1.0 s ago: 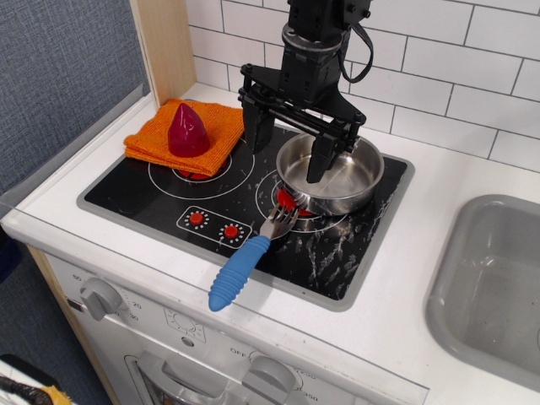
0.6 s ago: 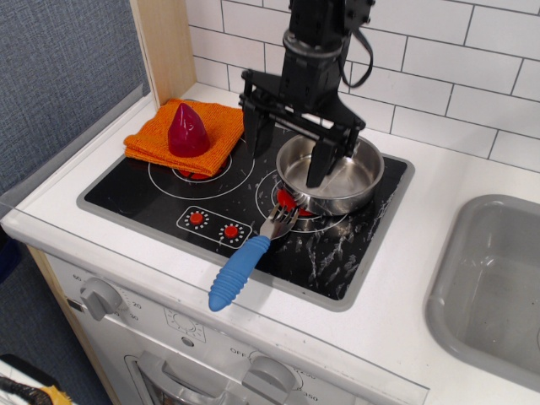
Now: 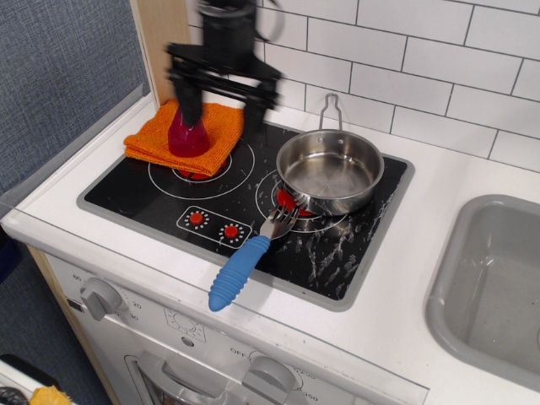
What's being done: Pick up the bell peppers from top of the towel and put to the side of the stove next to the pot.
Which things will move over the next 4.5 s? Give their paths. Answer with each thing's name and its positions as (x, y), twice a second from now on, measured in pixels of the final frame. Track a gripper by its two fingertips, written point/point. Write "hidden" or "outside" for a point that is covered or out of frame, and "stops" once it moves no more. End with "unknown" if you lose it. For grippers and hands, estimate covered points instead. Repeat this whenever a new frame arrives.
dark red toy bell pepper: (188, 132) (188, 132) (188, 132) (197, 131) (234, 101) (314, 216) (342, 264) stops
black robot gripper: (192, 124)/(251, 137) (159, 109)/(211, 123) (158, 122)/(208, 135) (177, 123)/(211, 131) (212, 90)/(248, 100) (294, 199)/(332, 217) (324, 251)/(362, 270) (324, 245)/(364, 266) (310, 218)/(368, 253) (306, 192)/(369, 231)

